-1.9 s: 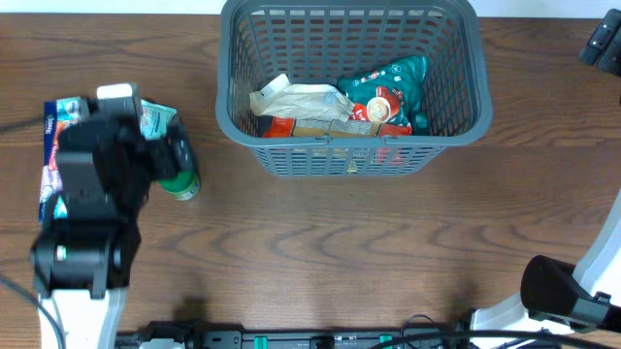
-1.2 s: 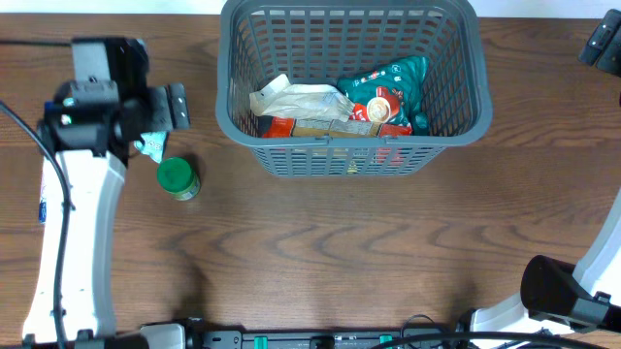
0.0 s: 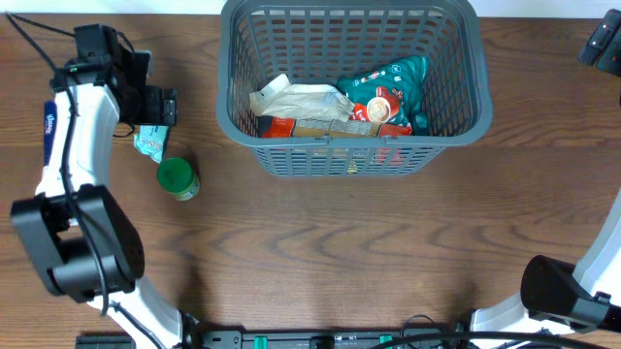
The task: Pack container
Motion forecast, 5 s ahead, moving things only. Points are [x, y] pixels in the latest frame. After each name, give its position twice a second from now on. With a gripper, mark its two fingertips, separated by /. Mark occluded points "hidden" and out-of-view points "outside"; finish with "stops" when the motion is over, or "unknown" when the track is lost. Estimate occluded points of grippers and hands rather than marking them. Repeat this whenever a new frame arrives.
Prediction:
small teal packet: [153, 130] [153, 130] [153, 130] [154, 129] [152, 116] [178, 79] [226, 30] [302, 41] [312, 89] [284, 127] [273, 134]
robot's left gripper: [132, 106]/[176, 109] [144, 127]/[185, 125] [144, 124]/[186, 122] [153, 130]/[176, 130] [160, 124]/[163, 124] [115, 25]/[119, 25] outside [313, 38]/[317, 40] [319, 62]/[339, 76] [285, 46]/[329, 70] [138, 78]/[198, 80]

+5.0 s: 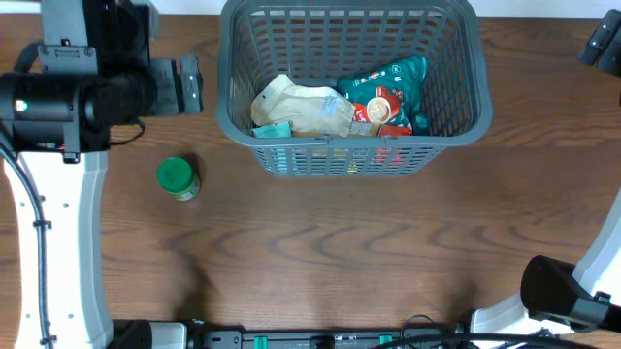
green-lidded jar: [179, 178] [179, 178] [179, 178] [179, 178] [179, 178] [179, 178] [179, 178] [179, 178] [179, 178] hidden [177, 12]
robot's left gripper: [138, 78]/[198, 80] [149, 125]/[203, 120] [151, 154]/[199, 142] [160, 173]/[203, 159] [166, 174]/[207, 161] [165, 177]/[206, 164] [168, 182]/[209, 169] [176, 180]/[201, 172] [175, 184]/[201, 175] [126, 76]/[158, 66] [188, 1]/[222, 9]

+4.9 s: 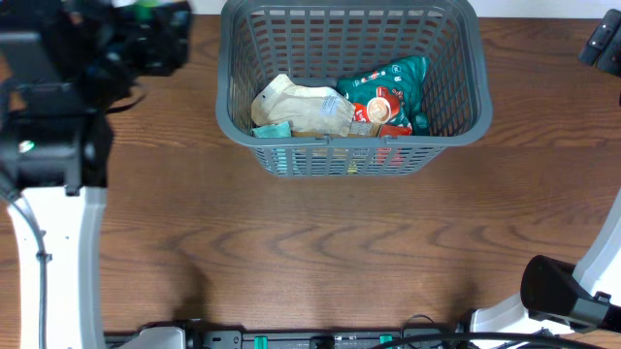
green-lidded jar: [146, 9] [304, 25] [324, 62] [316, 80] [308, 99] [300, 117] stops
robot's left gripper: [154, 4]/[190, 7] [297, 22]/[324, 35] [318, 54]/[342, 64] [319, 84]/[344, 94] [314, 63]/[352, 81] outside outside/[22, 81] outside/[44, 122] [40, 142]/[87, 132] [46, 151]/[88, 139] [63, 161]/[102, 148]

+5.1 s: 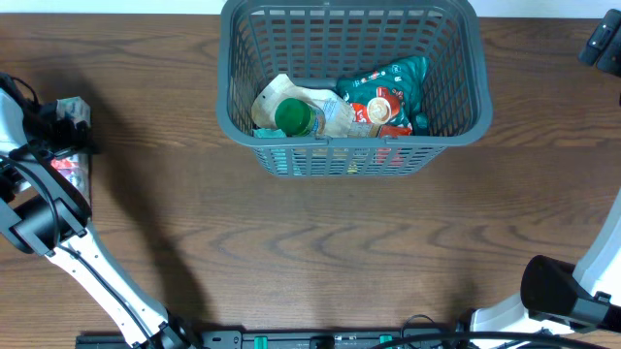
green-lidded jar: [300, 117] [300, 117] [300, 117] [299, 118] [297, 119] [295, 120] [288, 122] [280, 124] stops
Kleenex tissue multipack: [65, 161] [68, 159] [37, 74] [71, 26] [187, 38] [303, 49] [334, 67] [324, 90] stops
robot's left gripper: [65, 161]/[101, 149] [78, 156]/[86, 153] [29, 78]/[38, 74] outside outside [353, 32]/[358, 41] [337, 62]/[340, 72] [330, 54]/[348, 98] outside/[326, 3] outside outside

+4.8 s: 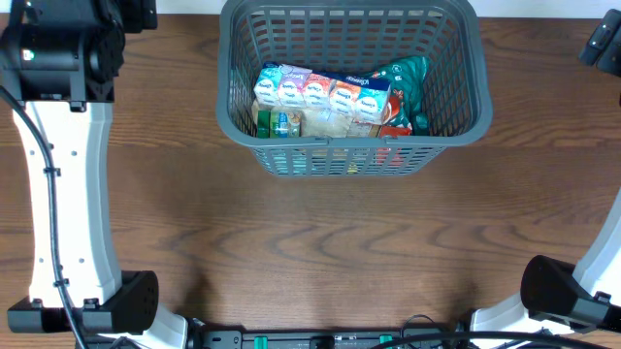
robot's left gripper: outside outside outside outside outside/[45, 2] outside/[56, 83] [60, 163]/[116, 131] [92, 189]/[138, 161] [120, 207]/[163, 185] [128, 208]/[170, 188] [135, 204]/[175, 187]

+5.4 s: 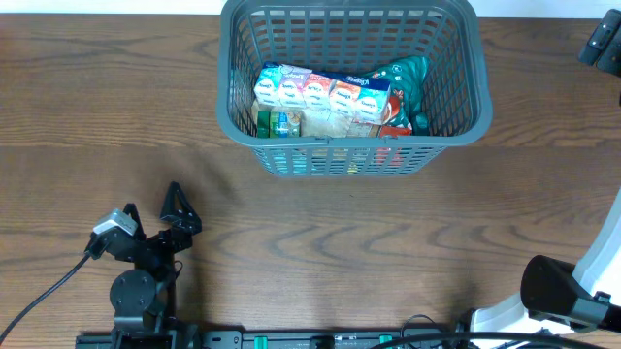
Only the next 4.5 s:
robot's left gripper: [133, 200]/[174, 184] [138, 197]/[178, 183] [142, 197]/[182, 184] [154, 199]/[198, 192] [150, 195]/[204, 196] stops
robot's right gripper: [611, 39]/outside [611, 39]/outside [611, 39]/outside [611, 39]/outside [611, 39]/outside [611, 39]/outside [611, 39]/outside [611, 39]/outside outside outside

